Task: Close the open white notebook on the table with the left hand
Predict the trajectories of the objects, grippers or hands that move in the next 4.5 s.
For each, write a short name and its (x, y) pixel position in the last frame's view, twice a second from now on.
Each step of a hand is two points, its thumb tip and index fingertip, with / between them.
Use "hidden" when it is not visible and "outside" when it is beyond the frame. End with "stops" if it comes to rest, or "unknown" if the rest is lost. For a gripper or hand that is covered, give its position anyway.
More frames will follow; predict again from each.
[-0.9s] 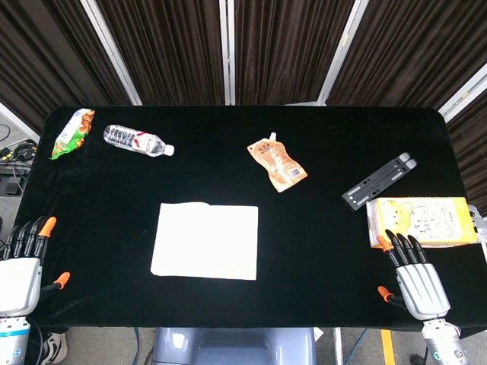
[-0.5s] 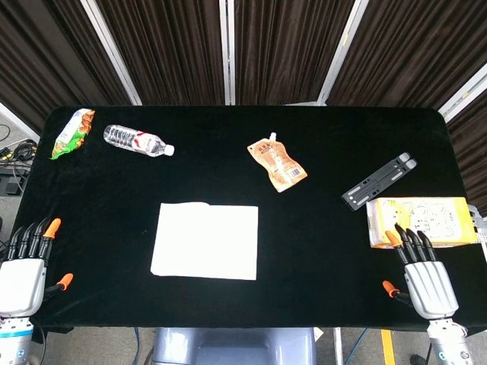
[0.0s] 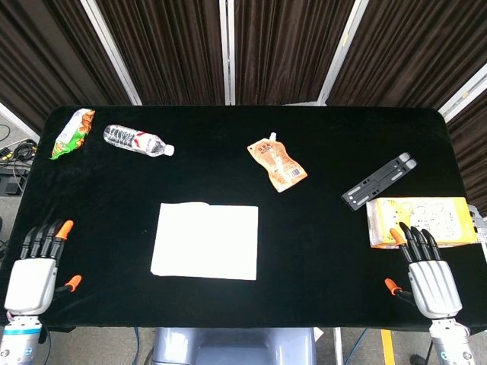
white notebook: (205, 241) (205, 241) (205, 241) (205, 241) (205, 240) (208, 238) (221, 238) (228, 239) stops
left robot hand: (79, 277)/(71, 221) (122, 277)/(128, 226) (148, 278)/(160, 231) (161, 277)/(174, 232) (163, 272)/(178, 230) (168, 266)/(184, 226) (184, 253)/(201, 214) (187, 246)/(203, 208) (154, 252)/(162, 211) (95, 269)/(90, 218)
right robot hand: (387, 280)/(391, 230) (387, 280)/(393, 229) (386, 281)/(392, 230) (384, 282)/(390, 231) (382, 285)/(386, 234) (381, 286)/(385, 234) (382, 285)/(387, 233) (383, 285)/(388, 233) (382, 285)/(386, 233) (379, 286)/(381, 235)

